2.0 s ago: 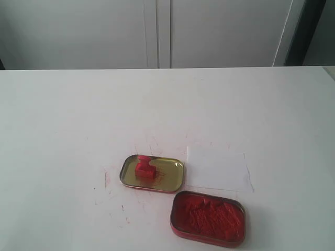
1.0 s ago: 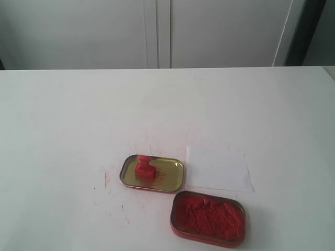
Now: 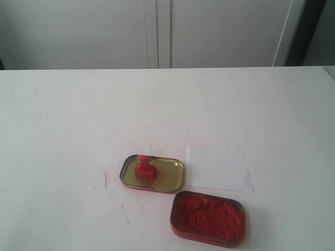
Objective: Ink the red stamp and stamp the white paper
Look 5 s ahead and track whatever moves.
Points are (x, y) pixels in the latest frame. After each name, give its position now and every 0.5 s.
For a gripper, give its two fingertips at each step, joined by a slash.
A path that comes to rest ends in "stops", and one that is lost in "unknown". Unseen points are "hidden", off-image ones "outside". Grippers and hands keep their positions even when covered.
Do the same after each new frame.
robot's right gripper: outside outside outside outside (324, 103)/(324, 103) (282, 110)/(282, 110) (225, 120)/(225, 120) (176, 140)/(176, 140) (145, 145)/(145, 145) (137, 158)/(144, 150) (135, 164)/(143, 151)

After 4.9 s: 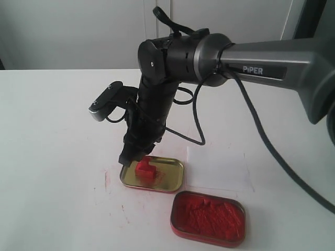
red stamp: (146, 168) (145, 167) (145, 165) (145, 164) (152, 164) (169, 171) (198, 196) hidden hidden hidden hidden
red ink tin: (208, 219) (208, 219) (208, 219) (208, 219) (208, 219) (208, 219) (208, 219) (208, 219) (208, 219) (208, 219) (214, 223)
robot's right gripper: (134, 160)/(142, 147) (140, 172)/(147, 160) (141, 167)/(144, 162) (140, 162)/(143, 158) (147, 161)/(150, 157) (163, 168)/(168, 164) (191, 189)/(196, 184) (209, 210)/(213, 205) (209, 218)/(213, 213) (209, 220)/(213, 214) (214, 226)/(218, 220)

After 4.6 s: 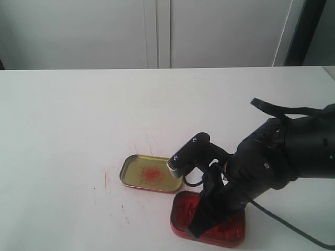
red ink tin: (208, 219) (215, 224) (222, 230) (223, 230) (215, 219) (207, 211) (206, 212) (204, 211) (203, 212) (200, 210) (205, 209)
robot's right gripper: (209, 220)/(213, 215) (215, 227)/(219, 222) (216, 228)/(220, 223) (225, 227)/(230, 222) (215, 216)/(220, 211) (212, 214)/(217, 210) (209, 213)/(214, 209) (207, 210)/(212, 206) (205, 210)/(210, 206) (202, 209)/(208, 206) (206, 209)/(212, 206)

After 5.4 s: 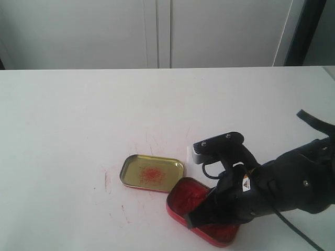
red stamp: hidden hidden (199, 190) (203, 184) (210, 173) (217, 163) (217, 162) (215, 163) (214, 164) stops
robot's right gripper: (206, 212)/(211, 209) (206, 214)/(212, 211) (203, 206)/(209, 204) (194, 176)/(200, 172) (203, 157)/(209, 155) (214, 157)/(219, 155) (213, 159)/(217, 157) (212, 165)/(216, 163) (210, 166)/(215, 163) (209, 170)/(214, 168) (210, 174)/(214, 172)

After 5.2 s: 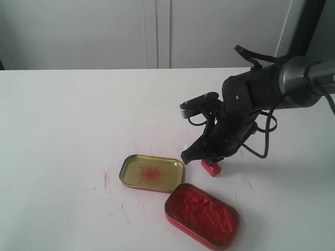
red stamp: (211, 165) (211, 165) (211, 165) (211, 165) (213, 165) (217, 167) (218, 165) (217, 161) (209, 153) (187, 130) (175, 132)
white paper: (216, 167) (216, 167) (216, 167) (216, 167) (218, 168) (221, 170) (222, 174) (223, 178) stops
robot's right gripper: (210, 175)/(214, 172) (210, 175)/(214, 173) (209, 173)/(213, 171) (208, 169)/(213, 167) (207, 167)/(212, 165) (212, 167)/(216, 164) (212, 163)/(217, 160) (212, 159)/(217, 157) (207, 155)/(212, 154) (185, 123)/(190, 124) (165, 127)/(169, 128)

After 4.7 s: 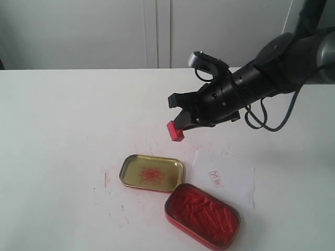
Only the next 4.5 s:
red stamp: (179, 129) (172, 135) (168, 142) (173, 145) stops
robot's right gripper: (174, 125)/(178, 126) (162, 130)/(166, 132) (162, 138)/(165, 140) (162, 135)/(176, 142) (178, 129)/(179, 130) (192, 128)/(192, 128) (239, 132)/(239, 132) (275, 135)/(275, 135) (298, 135)/(298, 135) (315, 137)/(315, 137)

